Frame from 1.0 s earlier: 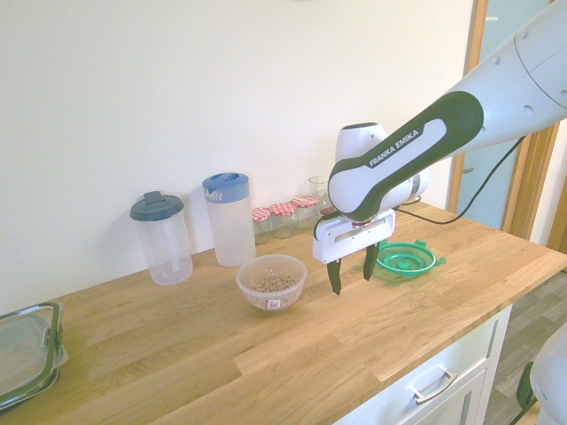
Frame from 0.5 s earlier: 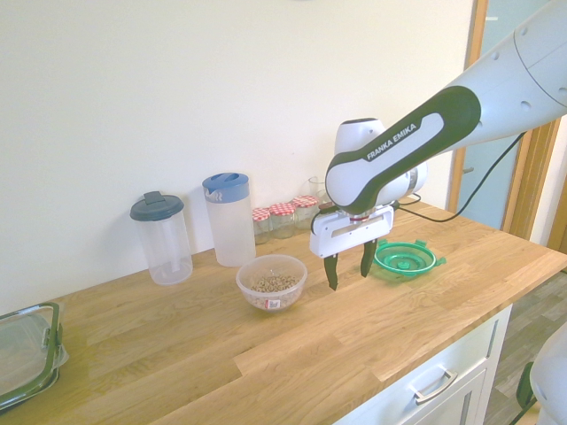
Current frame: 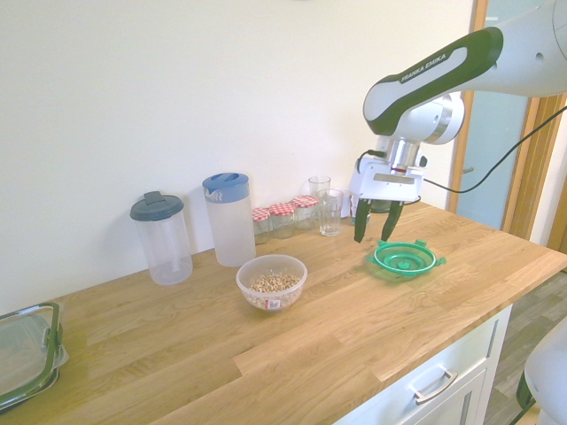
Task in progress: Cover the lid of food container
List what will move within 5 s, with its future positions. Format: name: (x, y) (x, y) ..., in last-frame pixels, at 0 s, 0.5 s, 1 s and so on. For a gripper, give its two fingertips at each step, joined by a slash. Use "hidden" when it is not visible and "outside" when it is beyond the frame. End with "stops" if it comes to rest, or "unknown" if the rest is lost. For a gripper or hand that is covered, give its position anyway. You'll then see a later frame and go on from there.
green round lid: (405, 259) (405, 259) (405, 259) (405, 259) (405, 259) (403, 260) (401, 260) (398, 260) (400, 241) (405, 217) (374, 212)
robot gripper: (358, 242)/(384, 241) (402, 225)/(423, 233) (419, 232)/(435, 243) (415, 242)/(430, 253) (408, 245)/(426, 255) (409, 251)/(426, 257) (411, 257)/(422, 259) (411, 258)/(417, 259) (412, 233)/(417, 233) (412, 204)/(417, 201) (377, 198)/(381, 194)

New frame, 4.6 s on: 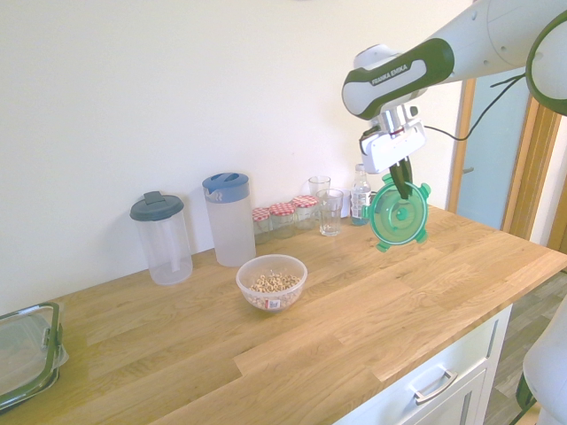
green round lid: (399, 212) (368, 212) (338, 212) (308, 218) (292, 234) (282, 246) (281, 247) (277, 252) (273, 258) (266, 263) (263, 270)
robot gripper: (405, 198)/(410, 196) (370, 198)/(374, 194) (334, 197)/(338, 192) (296, 203)/(299, 197) (277, 222)/(280, 216) (268, 236)/(270, 230) (268, 238)/(271, 232) (264, 244)/(267, 237) (259, 250)/(262, 243) (243, 263)/(250, 230) (229, 248)/(248, 214)

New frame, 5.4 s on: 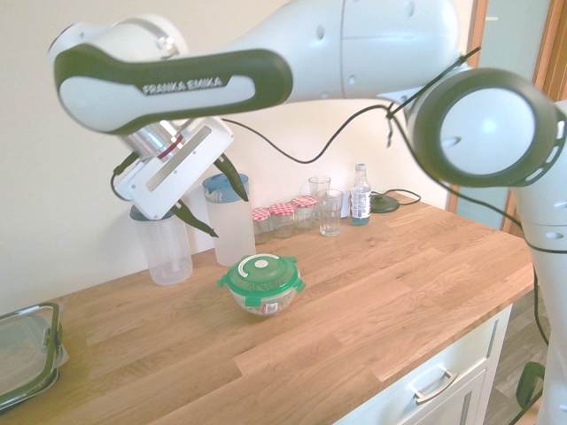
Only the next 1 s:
robot gripper: (217, 236)/(246, 200) (252, 194)/(288, 177) (347, 186)/(376, 172)

